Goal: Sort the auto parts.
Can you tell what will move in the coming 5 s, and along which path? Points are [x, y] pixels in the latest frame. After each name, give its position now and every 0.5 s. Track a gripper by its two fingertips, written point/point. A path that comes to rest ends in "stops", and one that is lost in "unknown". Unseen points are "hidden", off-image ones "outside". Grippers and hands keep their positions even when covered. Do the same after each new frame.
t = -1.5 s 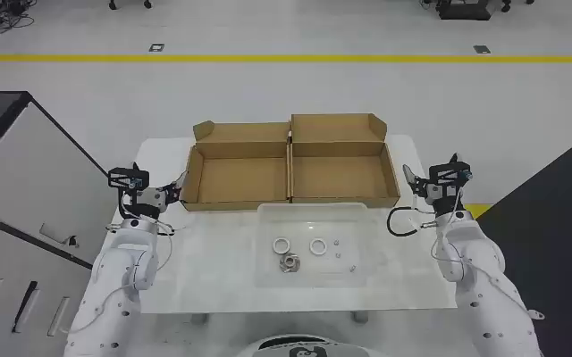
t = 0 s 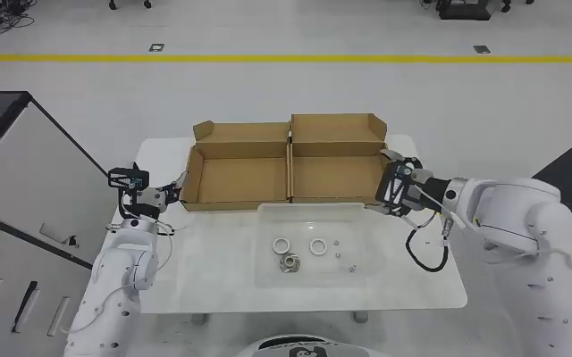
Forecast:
robot's right gripper: [365, 210]/[387, 149] [343, 232]/[353, 172] [348, 253]/[349, 196] [352, 256]/[349, 201] [352, 259]/[349, 204] [360, 272]/[350, 215] [354, 269]/[343, 214] [355, 273]/[344, 220] [357, 275]/[346, 221] [358, 276]/[347, 223] [355, 273]/[347, 229]

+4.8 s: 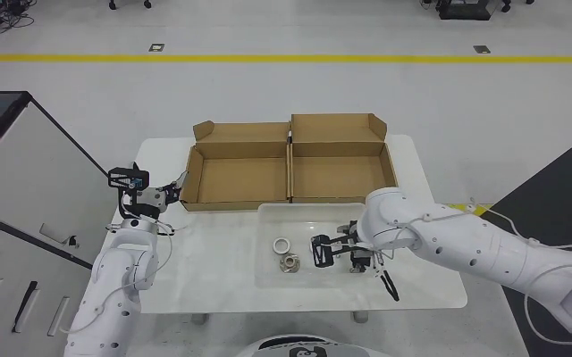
silver hex bolt: [353, 269] [353, 269] [353, 269] [353, 269] [351, 269] [347, 264] hidden [339, 235] [353, 205] [364, 185] [368, 180]
robot's right gripper: [357, 277]/[347, 225] [353, 267]/[348, 239] [352, 269]/[346, 242] [354, 272]/[348, 248] [351, 267]/[349, 258] [347, 260]/[347, 260] [344, 240]/[344, 240] [345, 237]/[344, 236] [356, 193]/[356, 193] [371, 171]/[370, 171] [370, 171]/[370, 171]

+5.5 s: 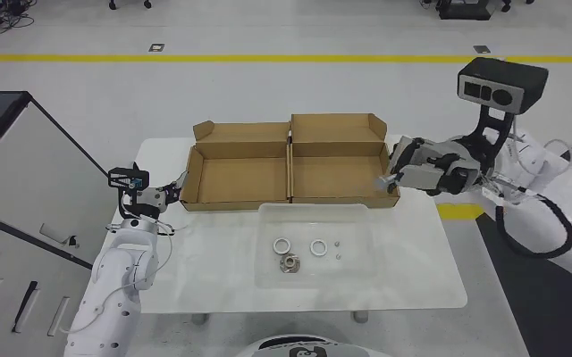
silver hex bolt: [384, 182] [440, 152] [468, 150] [491, 143] [470, 121] [403, 129] [430, 122] [403, 125] [413, 125] [438, 122] [424, 116]
robot's right gripper: [384, 171]/[383, 171] [426, 142]/[424, 142] [418, 148]/[416, 148] [482, 137]/[480, 137] [445, 120]/[443, 120] [387, 130]/[386, 130] [442, 120]/[441, 120] [373, 129]/[372, 129] [422, 123]/[421, 123] [424, 124]/[422, 125] [409, 111]/[408, 111]

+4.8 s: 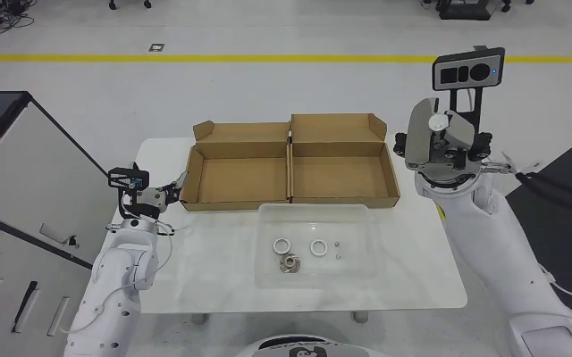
silver hex bolt: [438, 122] [402, 108] [366, 93] [345, 84] hidden hidden hidden hidden [357, 173] stops
robot's right gripper: [424, 124]/[422, 125] [391, 88]/[390, 88] [370, 72]/[370, 72] [351, 103]/[352, 103] [359, 143]/[359, 143] [362, 160]/[362, 160] [361, 174]/[362, 174] [353, 179]/[370, 170] [341, 163]/[379, 141] [336, 178]/[373, 143] [341, 218]/[368, 173]

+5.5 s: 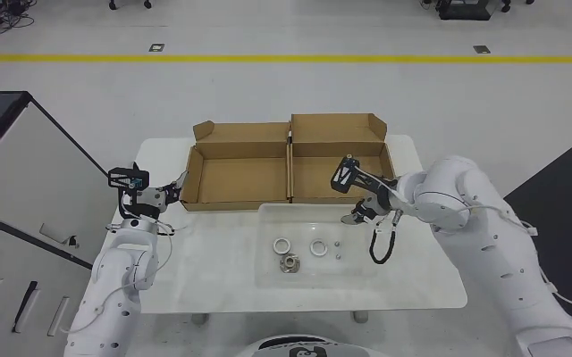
robot's right gripper: [342, 224]/[368, 178] [338, 257]/[354, 204] [340, 261]/[347, 209] [339, 257]/[342, 223] [340, 253]/[342, 230] [339, 253]/[342, 233] [339, 252]/[341, 234] [337, 248]/[339, 233] [338, 248]/[340, 235] [338, 241]/[338, 241] [338, 233]/[338, 232]

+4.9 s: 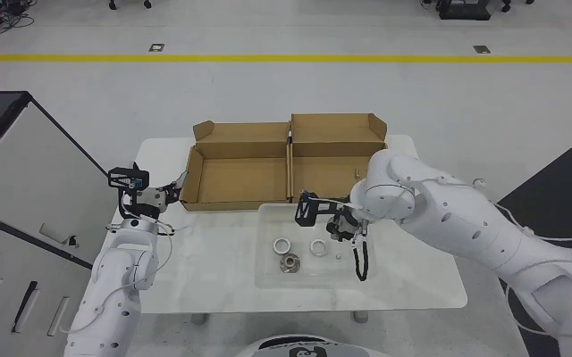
silver socket-head screw: hidden hidden hidden [362, 161] [397, 125] [424, 111] [469, 89] [472, 81] [428, 89] [492, 88] [416, 112]
robot's right gripper: [336, 234]/[336, 233] [342, 232]/[342, 232] [330, 205]/[330, 205] [360, 163]/[359, 162] [403, 128]/[401, 128] [412, 120]/[411, 120] [459, 97]/[457, 98] [454, 87]/[453, 87] [424, 97]/[423, 98] [484, 97]/[482, 98] [412, 118]/[411, 118]

